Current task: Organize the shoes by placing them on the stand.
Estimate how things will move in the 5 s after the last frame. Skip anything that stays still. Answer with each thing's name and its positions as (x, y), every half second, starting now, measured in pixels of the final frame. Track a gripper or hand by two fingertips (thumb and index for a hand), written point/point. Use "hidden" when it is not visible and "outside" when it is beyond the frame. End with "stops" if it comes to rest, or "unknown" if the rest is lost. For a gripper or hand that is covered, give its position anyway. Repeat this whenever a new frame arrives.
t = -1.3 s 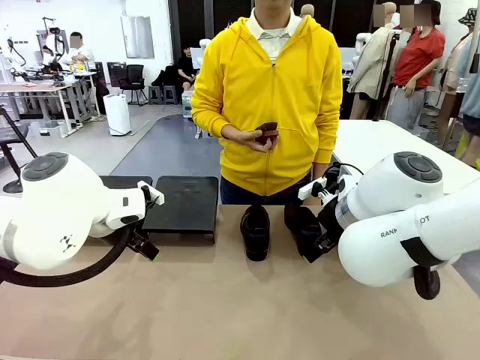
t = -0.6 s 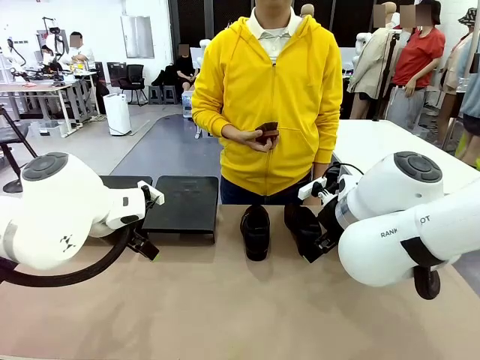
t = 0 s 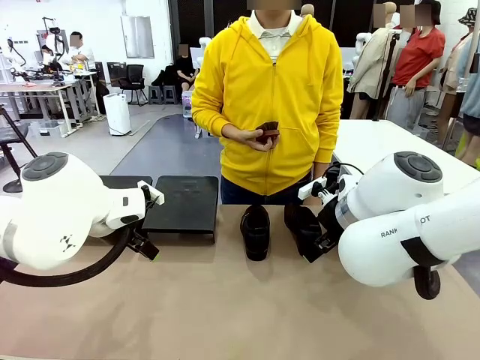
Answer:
black leather shoe: (256, 232) (256, 232) (256, 232) (256, 232) (256, 232) (256, 232) (256, 232) (262, 199) (258, 179) (252, 163) (250, 158)
brown shoe brush: (268, 133) (268, 134) (268, 136) (269, 137) (264, 139) (260, 140) (262, 141) (266, 137) (256, 132) (244, 125) (239, 123)
hand on the left: (263, 132)/(271, 142) (263, 134)/(272, 143) (263, 135)/(272, 145) (263, 137)/(272, 147) (258, 138)/(266, 148) (252, 139)/(261, 149) (254, 140)/(262, 150) (258, 137)/(266, 146) (249, 132)/(258, 140) (237, 127)/(247, 134) (233, 120)/(240, 129)
hand on the right: (305, 205)/(311, 217) (305, 205)/(311, 217) (305, 205)/(311, 217) (305, 205)/(311, 218) (285, 211)/(293, 229) (266, 217)/(275, 241) (264, 224)/(271, 246) (271, 190)/(276, 211) (268, 168)/(272, 190) (262, 153)/(265, 174) (260, 148)/(263, 170)
robot's left gripper: (155, 257)/(131, 241) (154, 266)/(130, 253) (72, 233)/(48, 225) outside (5, 203)/outside stops
robot's right gripper: (331, 240)/(307, 257) (347, 243)/(322, 259) (430, 223)/(396, 225) outside/(472, 214) outside/(460, 219) outside/(452, 220) (422, 200)/(387, 199) (422, 198)/(387, 196) (474, 211)/(437, 200) (423, 204)/(390, 202) (386, 205)/(357, 205)

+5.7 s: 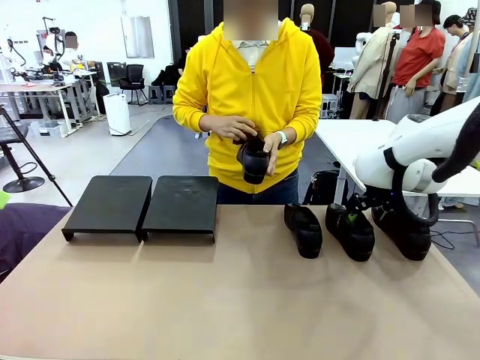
black leather shoe: (253, 160) (257, 158) (257, 157) (255, 155) (254, 155) (255, 155) (256, 171) (259, 211) (259, 229) stops
black leather shoe with strap: (350, 232) (350, 232) (350, 232) (354, 234) (385, 224) (422, 234) (412, 241) (371, 238) (449, 248) (455, 251) (386, 265)
brown shoe brush: (245, 136) (249, 138) (248, 137) (247, 137) (246, 133) (248, 128) (251, 128) (253, 131) (253, 135) stops
hand on the right: (265, 151)/(269, 173) (269, 148)/(271, 171) (269, 147)/(271, 171) (268, 145)/(269, 168) (267, 144)/(268, 167) (267, 144)/(269, 167) (268, 161)/(271, 183) (271, 202)/(276, 225) (269, 222)/(275, 243) (267, 203)/(278, 219) (276, 195)/(285, 209)
robot's right gripper: (378, 217)/(352, 218) (375, 221)/(350, 222) (367, 225)/(355, 226) (364, 226)/(363, 226) (394, 207)/(393, 207) (442, 233)/(440, 233) (437, 234)/(435, 234) (378, 226)/(376, 226) (473, 239)/(470, 238) outside (374, 239)/(372, 238)

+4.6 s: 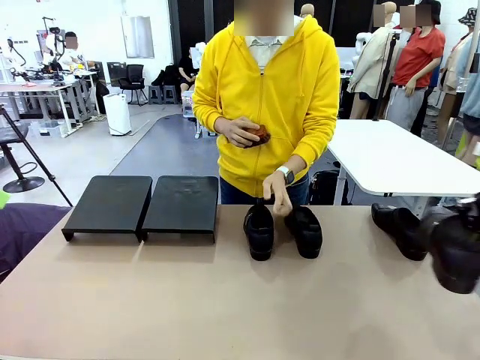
black leather shoe: (304, 231) (304, 231) (304, 231) (304, 231) (304, 231) (304, 231) (304, 231) (304, 231) (304, 231) (304, 231) (297, 214)
black leather shoe with strap: (451, 250) (369, 268) (288, 286) (206, 304) (205, 299) (212, 297) stops
brown shoe brush: (257, 136) (257, 135) (257, 133) (257, 132) (257, 134) (259, 134) (264, 135) stops
hand on the left: (247, 130)/(259, 128) (248, 128)/(260, 126) (249, 127)/(260, 125) (249, 126)/(261, 123) (250, 128)/(262, 125) (251, 128)/(263, 125) (256, 128)/(269, 125) stops
hand on the right: (267, 198)/(278, 212) (278, 194)/(287, 209) (289, 191)/(296, 205) (300, 187)/(305, 201) (301, 190)/(305, 202) (302, 187)/(307, 201) outside (315, 214)/(328, 237) (315, 220)/(325, 245) (315, 224)/(324, 250) (309, 207)/(316, 233)
robot's right gripper: (474, 244)/(471, 243) (345, 240)/(342, 240) (239, 264)/(237, 263) (221, 297)/(219, 297) (221, 292)/(219, 292) (226, 293)/(210, 290) (245, 275)/(210, 267) (360, 248)/(321, 241) outside/(478, 223) outside outside

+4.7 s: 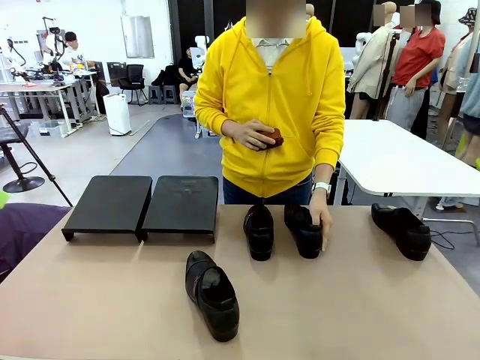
black leather shoe: (304, 231) (293, 203) (282, 176) (273, 153) (270, 150) (269, 148) (274, 151) (285, 154) (293, 155) (299, 157) (297, 157)
black leather shoe with strap: (212, 296) (212, 296) (212, 296) (212, 296) (212, 296) (212, 296) (212, 296) (213, 296) (215, 295) (215, 295) (191, 289)
brown shoe brush: (270, 139) (265, 134) (261, 130) (257, 126) (254, 125) (255, 125) (260, 127) (270, 131) (281, 136) stops
hand on the left: (261, 133)/(275, 130) (256, 128)/(269, 126) (252, 124)/(264, 121) (248, 121)/(260, 118) (245, 120)/(257, 117) (246, 120)/(258, 117) (251, 121)/(264, 118) (264, 125)/(277, 122) (276, 130)/(291, 128) stops
hand on the right: (316, 224)/(324, 250) (305, 195)/(311, 222) (294, 166)/(297, 193) (284, 142)/(286, 169) (282, 139)/(283, 166) (281, 137)/(282, 164) (286, 139)/(288, 166) (297, 143)/(299, 170) (305, 144)/(307, 172) (313, 145)/(318, 175) (309, 143)/(315, 174)
robot's left gripper: (4, 202)/outside (7, 203)/outside (188, 227)/(142, 237) (242, 223)/(200, 242) (247, 233)/(204, 250) (260, 256)/(221, 269) (255, 263)/(218, 272) (255, 263)/(221, 273) (247, 272)/(225, 277) (233, 278)/(230, 279) (232, 278)/(230, 279)

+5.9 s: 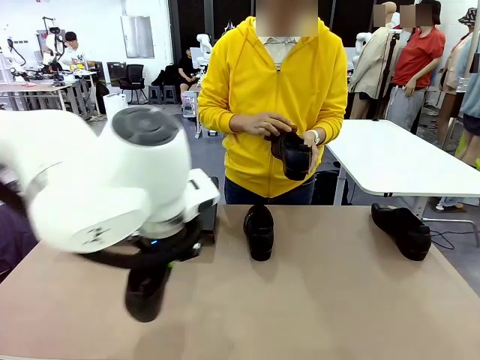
black leather shoe with strap: (150, 276) (132, 287) (139, 267) (144, 236) (152, 203) (156, 192) (158, 194) (160, 197) (162, 199) stops
robot's left gripper: (170, 261)/(168, 261) (155, 271)/(154, 270) (160, 269)/(159, 269) (156, 193)/(154, 193) (164, 180)/(163, 180) (167, 177)/(166, 177) (169, 183)/(168, 183) (171, 186)/(170, 186) (172, 189)/(171, 188) (175, 187)/(165, 185) (183, 184)/(158, 179)

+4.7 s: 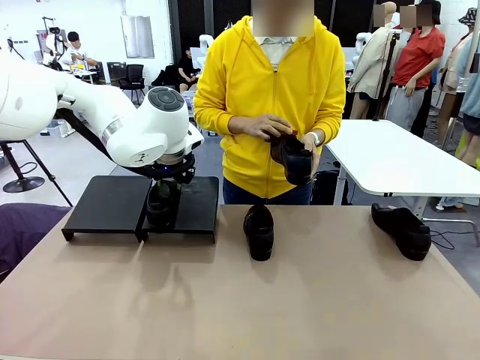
robot's left gripper: (178, 186)/(163, 183) (182, 182)/(153, 174) (154, 212)/(123, 197) (59, 201)/(26, 208) (72, 211)/(38, 215) stops
robot's right gripper: outside outside outside outside outside outside outside (437, 223)/(402, 226) (431, 222)/(398, 225) (411, 214)/(384, 218) (404, 219)/(380, 221)

